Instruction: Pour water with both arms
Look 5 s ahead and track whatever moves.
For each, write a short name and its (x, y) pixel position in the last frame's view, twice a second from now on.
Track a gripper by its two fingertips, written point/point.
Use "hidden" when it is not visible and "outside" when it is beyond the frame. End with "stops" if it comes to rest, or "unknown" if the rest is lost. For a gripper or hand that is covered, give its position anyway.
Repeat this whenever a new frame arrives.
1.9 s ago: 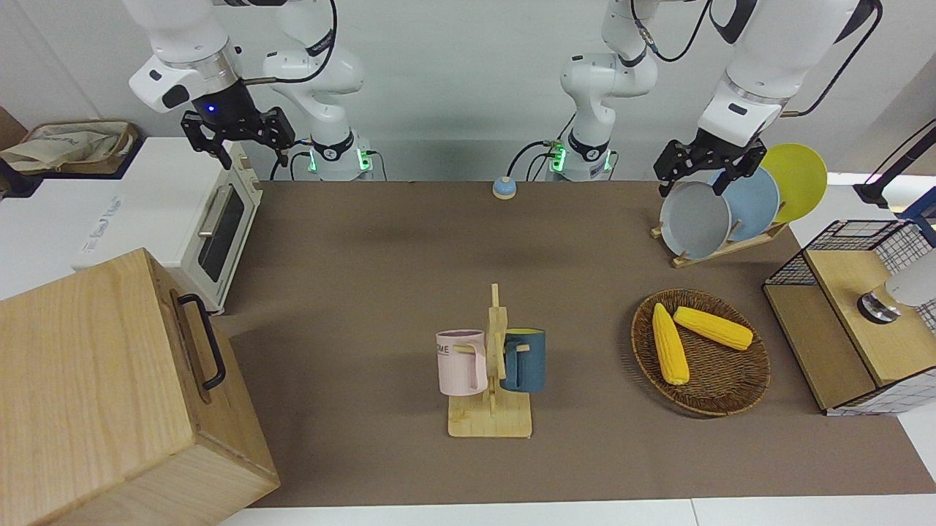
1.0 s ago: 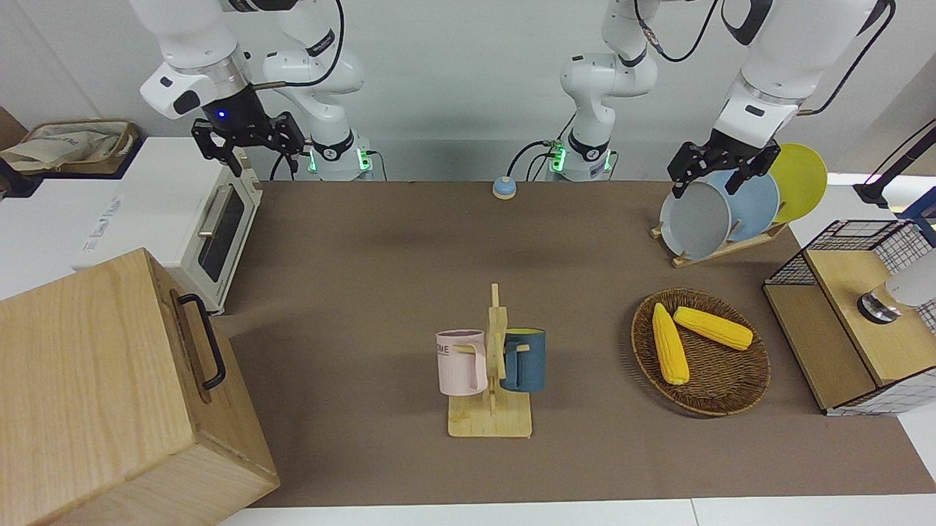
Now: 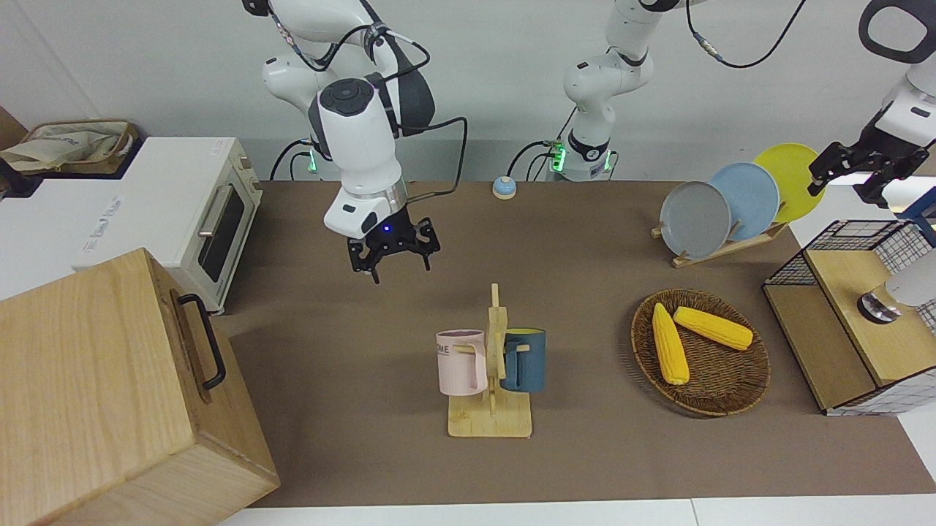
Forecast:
pink mug: (462, 362) (462, 362) (462, 362) (462, 362) (448, 361) (432, 359) (414, 355) (379, 334) (391, 293) (449, 261) (501, 245)
white bottle with clear base: (908, 286) (908, 286) (908, 286) (908, 286) (909, 287) (909, 287) (911, 286) (920, 274) (915, 256) (886, 229) (813, 208)
left gripper: (377, 283)/(429, 270) (394, 336)/(445, 320) (401, 357)/(453, 338) (431, 358)/(453, 339) (420, 358)/(437, 339) (406, 357)/(419, 340) (389, 354)/(399, 337) (354, 332)/(366, 316) (366, 291)/(380, 278) (426, 258)/(438, 248) (481, 239)/(493, 234)
right gripper: (812, 193)/(866, 200) (863, 202)/(915, 207) (889, 244)/(935, 243) (892, 273)/(931, 263) (893, 282)/(925, 268) (893, 290)/(920, 272) (896, 295)/(918, 273) (913, 282)/(933, 261) (909, 267)/(928, 244) (857, 247)/(884, 223) (777, 226)/(811, 205)

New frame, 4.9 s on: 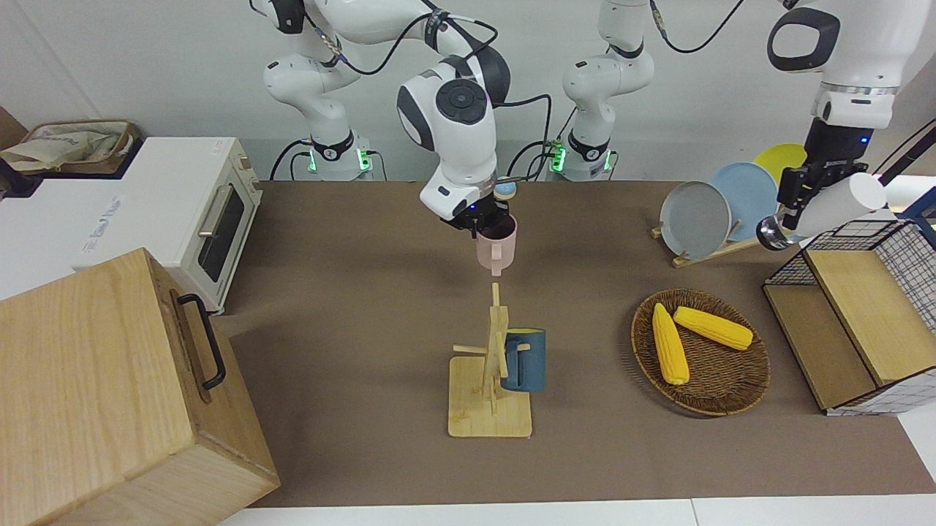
pink mug: (496, 244) (537, 254) (551, 262) (556, 273) stops
white bottle with clear base: (825, 209) (736, 199) (690, 199) (678, 200) (672, 202) (665, 202) (629, 206) (596, 206) (584, 210) (573, 214) (565, 218)
left gripper: (475, 238)/(487, 232) (516, 248)/(528, 242) (531, 256)/(542, 250) (532, 263)/(552, 259) (527, 264)/(560, 263) (519, 249)/(561, 249) (475, 216)/(523, 219) (371, 191)/(424, 194) (324, 184)/(378, 185) (277, 176)/(332, 177) (244, 171)/(299, 171)
right gripper: (788, 228)/(822, 206) (705, 216)/(740, 198) (662, 214)/(697, 199) (652, 214)/(687, 200) (646, 215)/(681, 202) (638, 215)/(674, 202) (605, 214)/(641, 204) (574, 212)/(612, 203) (563, 214)/(602, 208) (552, 215)/(591, 212) (544, 217)/(584, 215)

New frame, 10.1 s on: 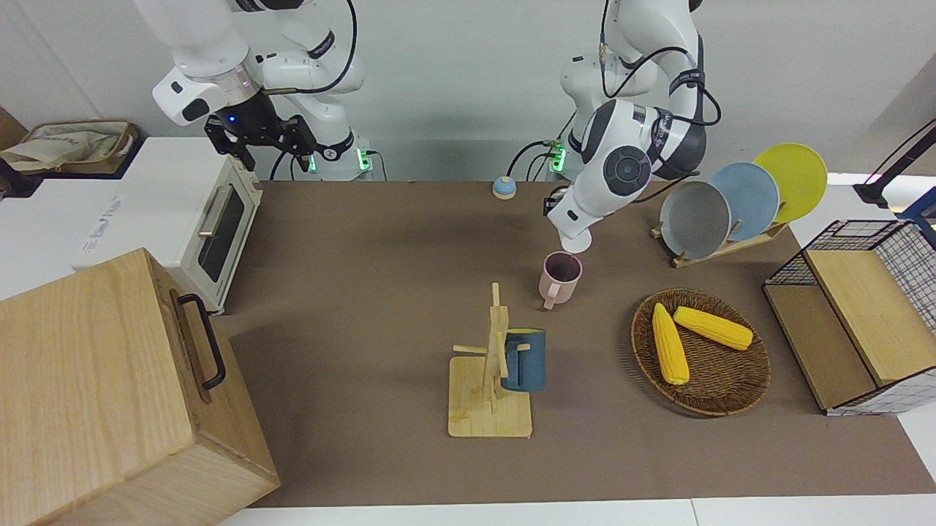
white bottle with clear base: (570, 225) (566, 224) (565, 224) (565, 224) (565, 225) (565, 225) (564, 227) (567, 220) (569, 220) (602, 218) (682, 215)
right gripper: (548, 216)/(586, 215) (544, 215)/(582, 213) (543, 214)/(581, 213) (543, 214)/(581, 214) (543, 217)/(583, 216) (544, 220)/(584, 218) (543, 223)/(583, 220) (545, 222)/(585, 217) (547, 225)/(586, 218) (578, 225)/(616, 215) (654, 231)/(689, 213)

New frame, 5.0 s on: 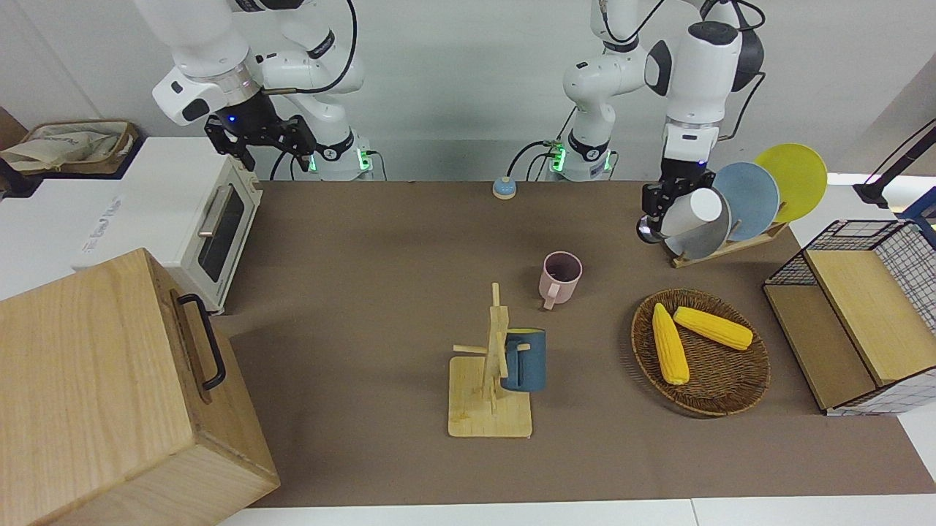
white bottle with clear base: (682, 215) (792, 211) (890, 212) (910, 244) (924, 271) (919, 277) (914, 282) stops
right gripper: (654, 231)/(689, 213) (758, 230)/(791, 208) (855, 232)/(884, 206) (897, 255)/(919, 230) (916, 275)/(935, 254) (905, 282)/(927, 260) (895, 288)/(919, 267) (886, 280)/(920, 263) (877, 268)/(924, 254) (863, 243)/(910, 233) (848, 216)/(894, 209)

